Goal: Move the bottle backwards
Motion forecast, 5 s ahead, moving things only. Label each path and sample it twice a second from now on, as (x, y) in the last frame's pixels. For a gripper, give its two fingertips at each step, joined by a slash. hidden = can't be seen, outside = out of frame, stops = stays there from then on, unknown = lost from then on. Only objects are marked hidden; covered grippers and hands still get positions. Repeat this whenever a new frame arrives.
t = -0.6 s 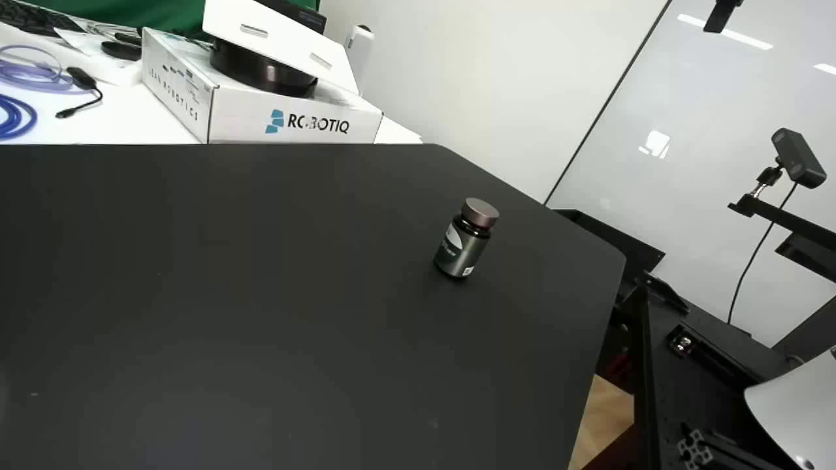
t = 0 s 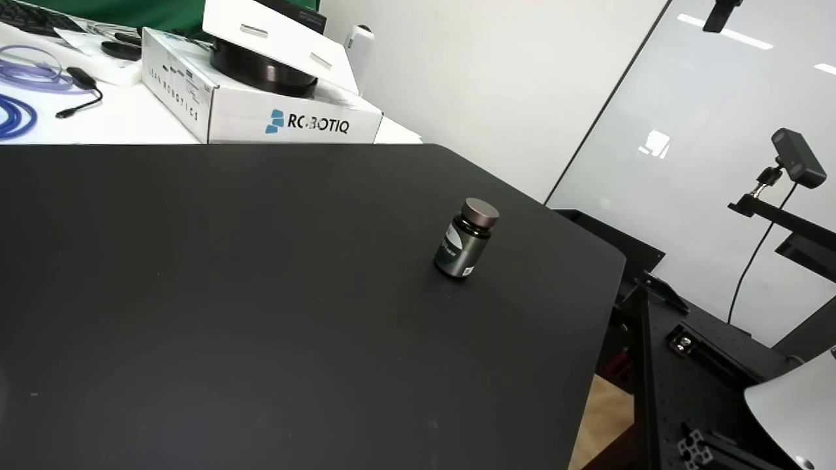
gripper: (709, 29)/outside (660, 27)/outside (582, 78)/(572, 65) (544, 134)/(531, 136) (527, 163)/(514, 171) (512, 177)/(499, 188) (512, 178)/(499, 190) (497, 192)/(487, 209) (496, 186)/(487, 206) (490, 195)/(478, 212) (489, 200)/(477, 217)

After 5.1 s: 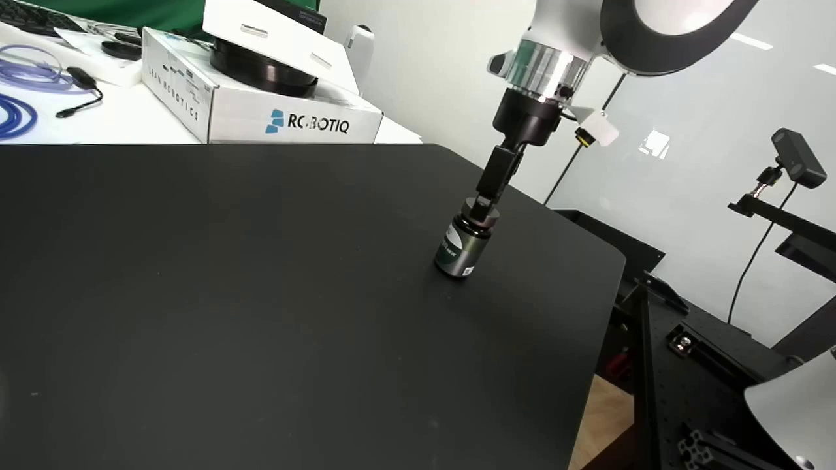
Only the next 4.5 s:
dark supplement bottle with grey cap: (465, 239) (468, 241) (474, 230) (484, 199) (467, 185) (446, 182) (427, 167) (409, 151) (397, 152) (397, 155)
gripper: (489, 201)/(477, 218) (481, 211)/(473, 223) (490, 208)/(483, 220) (500, 172)/(494, 182) (473, 152)/(463, 160) (459, 155)/(448, 163) (456, 152)/(444, 160) (425, 123)/(411, 127) (412, 129)/(398, 132) (412, 132)/(397, 135)

